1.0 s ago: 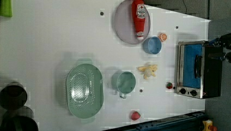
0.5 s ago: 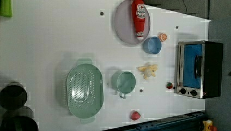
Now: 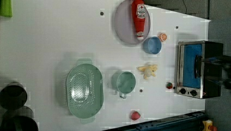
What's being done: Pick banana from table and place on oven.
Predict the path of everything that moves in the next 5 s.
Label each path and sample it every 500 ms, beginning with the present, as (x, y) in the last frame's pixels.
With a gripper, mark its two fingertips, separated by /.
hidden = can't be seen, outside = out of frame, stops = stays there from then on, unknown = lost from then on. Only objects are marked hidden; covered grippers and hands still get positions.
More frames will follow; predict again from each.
peeled toy banana: (148, 71) (148, 71) (148, 71) (149, 72) (149, 71) (174, 72) (217, 60) (229, 65) (224, 67) (219, 70) (217, 70)
black robot gripper: (201, 60)/(204, 77) (157, 69)/(165, 82) (147, 65)/(154, 77) (145, 70)/(151, 76) (145, 68)/(152, 73) (170, 69)/(177, 74) (213, 55)/(220, 63) outside outside (221, 67)/(227, 75) (221, 62)/(226, 71)

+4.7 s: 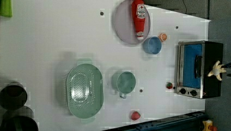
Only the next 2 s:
black robot gripper: (221, 67)/(227, 75) (221, 58)/(226, 67) (216, 49)/(221, 61) (215, 49)/(222, 65) (222, 55)/(228, 72)

